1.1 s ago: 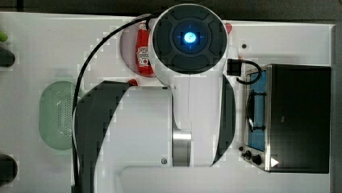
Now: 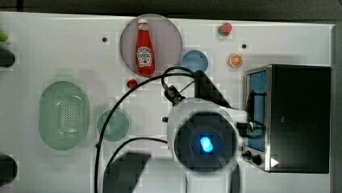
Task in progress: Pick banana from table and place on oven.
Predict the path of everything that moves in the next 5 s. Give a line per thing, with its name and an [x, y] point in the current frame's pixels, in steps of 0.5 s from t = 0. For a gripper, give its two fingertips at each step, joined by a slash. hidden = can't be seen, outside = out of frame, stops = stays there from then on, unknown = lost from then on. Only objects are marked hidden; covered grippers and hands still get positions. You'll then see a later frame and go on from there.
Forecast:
peeled toy banana: hidden hidden [186, 117] [186, 117] [186, 117] hidden hidden hidden [285, 116] hidden hidden
gripper: [199, 125]/[177, 98] [195, 130]/[181, 109] [198, 126]/[184, 106] [198, 131]/[187, 114] [187, 118]/[183, 112] [193, 114]/[187, 105] [203, 110]/[196, 100] [256, 102]/[248, 90] [303, 125]/[297, 115] [306, 137]/[299, 126] [303, 127]/[292, 113]

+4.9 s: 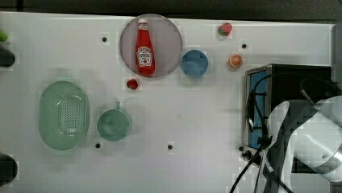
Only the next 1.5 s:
gripper: [303, 127]/[294, 116] [304, 129]/[285, 107] [264, 117]/[240, 95] [169, 131]/[136, 102]

